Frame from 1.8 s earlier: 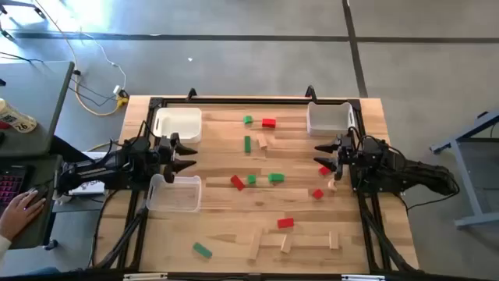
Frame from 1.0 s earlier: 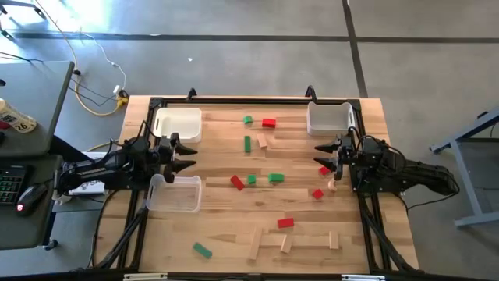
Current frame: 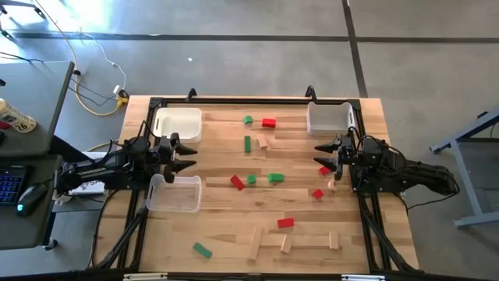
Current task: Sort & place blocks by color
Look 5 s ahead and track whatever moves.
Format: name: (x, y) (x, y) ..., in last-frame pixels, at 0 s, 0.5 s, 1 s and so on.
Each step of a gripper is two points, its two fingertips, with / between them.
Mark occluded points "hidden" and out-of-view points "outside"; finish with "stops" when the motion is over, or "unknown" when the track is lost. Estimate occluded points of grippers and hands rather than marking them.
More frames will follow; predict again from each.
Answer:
robot's left gripper: (198, 154)/(197, 163) (198, 154)/(197, 163) (198, 154)/(197, 163) (198, 154)/(197, 163) (198, 154)/(197, 163) (197, 147)/(197, 155) (195, 142)/(195, 150) (185, 126)/(184, 136) (212, 139)/(210, 151) (225, 150)/(222, 161) (231, 158)/(226, 167)

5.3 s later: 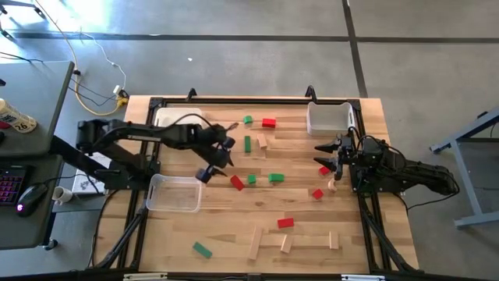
red rectangular block: (237, 183) (237, 183) (237, 183) (237, 183) (239, 183) (239, 183) (241, 178) (232, 142) (200, 115) (194, 120) (187, 125)
robot's left gripper: (233, 168)/(227, 176) (236, 175)/(230, 183) (237, 175)/(232, 182) (238, 176)/(232, 184) (238, 177)/(232, 185) (236, 179)/(233, 183) (238, 173)/(236, 178) (226, 138)/(227, 144) (193, 117)/(197, 121) (183, 120)/(187, 122) (179, 127)/(184, 129)

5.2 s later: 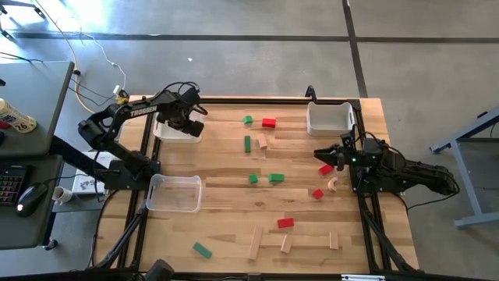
green rectangular block: (276, 178) (276, 178) (276, 178) (276, 178) (276, 178) (276, 178) (276, 178) (276, 178) (277, 174) (278, 167) (283, 154)
robot's left gripper: (182, 130)/(186, 132) (182, 132)/(190, 135) (184, 123)/(193, 126) (186, 116)/(195, 121) (195, 123)/(203, 128) (200, 129)/(207, 136) (201, 131)/(207, 138) (201, 131)/(207, 138) (201, 131)/(207, 138) (200, 129)/(207, 136) (204, 124)/(210, 132)
robot's right gripper: (314, 155)/(314, 152) (315, 151)/(314, 147) (317, 145)/(316, 140) (305, 151)/(305, 144) (290, 155)/(291, 146) (282, 166)/(281, 155) (276, 179)/(273, 168) (272, 182)/(271, 172) (272, 182)/(272, 173) (272, 179)/(272, 175) (277, 158)/(279, 154)

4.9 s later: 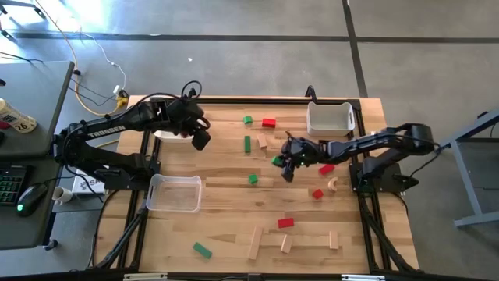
green rectangular block: (279, 162) (303, 128) (326, 111) hidden hidden (325, 123) stops
robot's left gripper: (201, 126)/(208, 133) (210, 119)/(216, 128) (210, 118)/(216, 127) (210, 118)/(216, 127) (214, 127)/(218, 136) (213, 139)/(217, 149) (211, 143)/(215, 153) (211, 143)/(215, 153) (211, 141)/(215, 151) (200, 154)/(206, 162) (199, 163)/(205, 171)
robot's right gripper: (274, 163)/(276, 159) (298, 124)/(302, 121) (324, 110)/(329, 109) (326, 116)/(331, 116) (325, 117)/(334, 118) (315, 117)/(323, 117) (296, 130)/(300, 129) (291, 152)/(294, 150) (279, 159)/(282, 155) (281, 198)/(278, 190) (287, 229)/(280, 221)

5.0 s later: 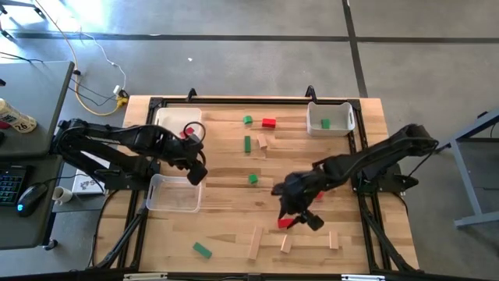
robot's left gripper: (199, 163)/(205, 171) (198, 163)/(205, 171) (198, 163)/(205, 171) (198, 163)/(205, 171) (199, 162)/(205, 170) (199, 162)/(205, 170) (201, 165)/(207, 173) (202, 167)/(208, 176) (201, 171)/(206, 180) (201, 171)/(207, 180) (210, 171)/(216, 180)
robot's right gripper: (287, 229)/(280, 221) (288, 239)/(280, 233) (291, 245)/(283, 240) (291, 244)/(283, 239) (291, 243)/(283, 238) (293, 243)/(285, 238) (294, 244)/(286, 239) (294, 244)/(286, 239) (293, 243)/(285, 237) (291, 239)/(287, 235) (274, 217)/(270, 212)

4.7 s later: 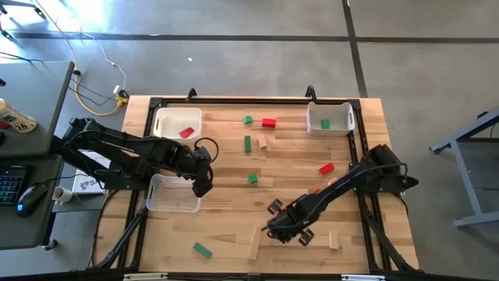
plain wooden block: hidden hidden hidden (235, 144) (230, 134) (226, 125) (226, 126) (227, 126) (224, 128) (211, 143) (191, 162)
robot's left gripper: (202, 171)/(208, 180) (211, 162)/(217, 170) (203, 136)/(208, 144) (208, 131)/(211, 138) (213, 126)/(215, 132) (215, 124)/(217, 131) (220, 124)/(224, 130) (222, 123)/(224, 128) (222, 124)/(223, 128) (207, 144)/(209, 148) (182, 164)/(184, 168)
robot's right gripper: (285, 229)/(281, 225) (267, 207)/(264, 202) (249, 175)/(247, 169) (239, 147)/(239, 141) (231, 133)/(232, 127) (230, 128)/(232, 122) (229, 130)/(231, 124) (229, 130)/(231, 124) (228, 133)/(231, 123) (233, 142)/(237, 129) (239, 161)/(244, 149)

